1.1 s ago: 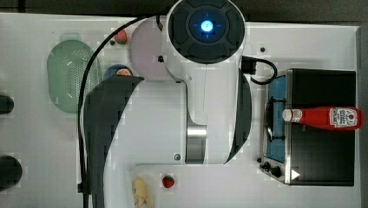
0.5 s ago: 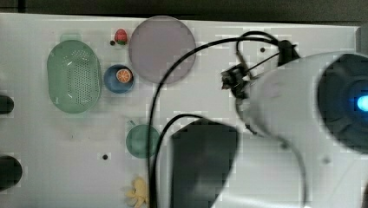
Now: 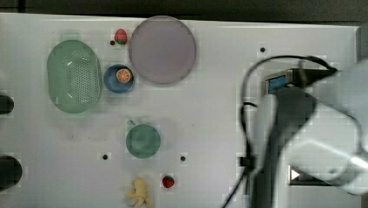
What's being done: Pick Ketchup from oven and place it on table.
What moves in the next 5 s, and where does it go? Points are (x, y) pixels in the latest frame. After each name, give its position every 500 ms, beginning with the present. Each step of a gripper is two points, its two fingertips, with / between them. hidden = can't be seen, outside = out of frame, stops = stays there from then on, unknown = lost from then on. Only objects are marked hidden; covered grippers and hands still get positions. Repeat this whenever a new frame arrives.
red ketchup bottle: hidden (325, 118) (325, 118) (323, 117) (321, 112) (297, 86) (230, 67) hidden hidden hidden (197, 134)
gripper: (304, 139)/(295, 104) (355, 129)/(352, 94) (348, 141)/(350, 110) (348, 134)/(353, 104) (339, 131)/(341, 110) (338, 88)/(336, 59) (233, 68)/(220, 42) (190, 97)/(176, 80) (205, 121)/(193, 105) (207, 125)/(192, 106) (206, 109)/(190, 87)

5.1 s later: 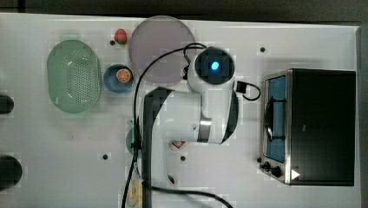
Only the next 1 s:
gripper: (209, 103)/(192, 80) (218, 70)/(194, 37) (232, 80)/(208, 45)

